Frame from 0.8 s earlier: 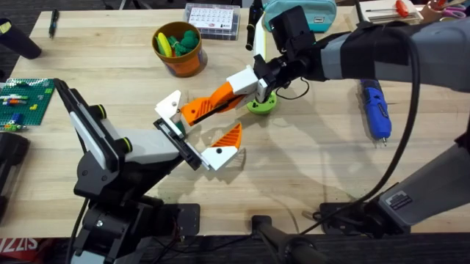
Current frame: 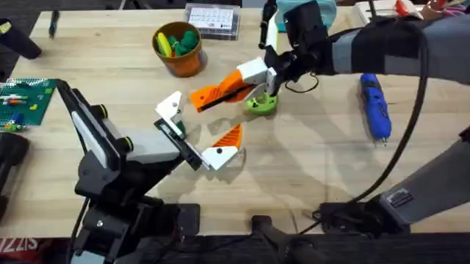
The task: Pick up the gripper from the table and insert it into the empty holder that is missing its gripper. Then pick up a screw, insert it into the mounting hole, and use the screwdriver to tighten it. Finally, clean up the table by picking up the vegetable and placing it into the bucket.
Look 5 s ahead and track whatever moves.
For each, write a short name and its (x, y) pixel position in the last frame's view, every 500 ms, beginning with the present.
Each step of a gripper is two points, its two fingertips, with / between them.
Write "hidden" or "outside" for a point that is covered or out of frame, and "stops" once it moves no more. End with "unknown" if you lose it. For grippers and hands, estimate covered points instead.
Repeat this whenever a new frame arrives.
orange gripper finger with black pad: (210, 97) (204, 100) (197, 103) (192, 102) (187, 101) (184, 100) (183, 100) (187, 101) (188, 101) stops
robot's left gripper: (209, 97)/(240, 124) (209, 97)/(240, 124) (209, 98)/(239, 124) (206, 96)/(237, 122) (204, 95)/(235, 119) (199, 95)/(231, 115) (199, 94)/(231, 115) (207, 96)/(237, 122) (207, 96)/(238, 122) stops
robot's right gripper: (222, 92)/(222, 92) (212, 99)/(212, 99) (206, 97)/(206, 97) (199, 99)/(199, 99) (194, 94)/(194, 94) (185, 95)/(185, 95) (184, 93)/(184, 93) (188, 93)/(188, 93) (189, 95)/(189, 95) (189, 95)/(189, 95) (185, 97)/(187, 100)

